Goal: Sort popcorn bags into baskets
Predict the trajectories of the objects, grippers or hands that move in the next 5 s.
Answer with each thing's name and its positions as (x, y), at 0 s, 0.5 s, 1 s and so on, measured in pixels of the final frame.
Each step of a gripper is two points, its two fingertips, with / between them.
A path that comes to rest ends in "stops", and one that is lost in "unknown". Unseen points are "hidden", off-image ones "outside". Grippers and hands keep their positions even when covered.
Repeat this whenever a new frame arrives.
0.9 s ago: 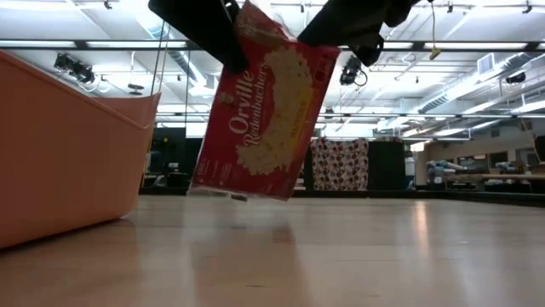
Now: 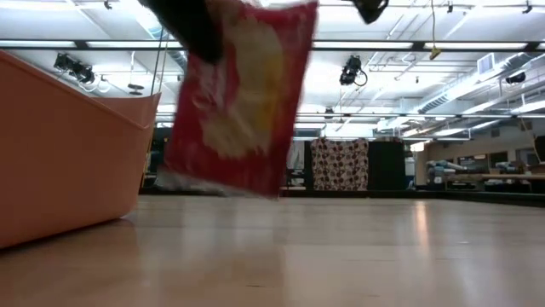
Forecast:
red Orville Redenbacher's popcorn bag: (240, 97) (84, 16) (50, 33) (46, 75) hidden hidden hidden hidden hidden hidden hidden
robot's left gripper: (226, 71)/(224, 69) outside outside outside (25, 23)/outside (111, 32)/(107, 20) (123, 55)/(123, 53) (121, 68)/(121, 67) (127, 61)/(127, 61) (133, 63)/(132, 62) (134, 65)/(134, 65)
robot's right gripper: outside (354, 4)/(348, 25) (345, 28)/(341, 41) (340, 47)/(338, 56) (354, 61)/(354, 69) (382, 64)/(382, 72) (403, 61)/(403, 72) (420, 55)/(419, 66) (422, 64)/(424, 73) (420, 89)/(426, 98) (419, 93)/(424, 102)

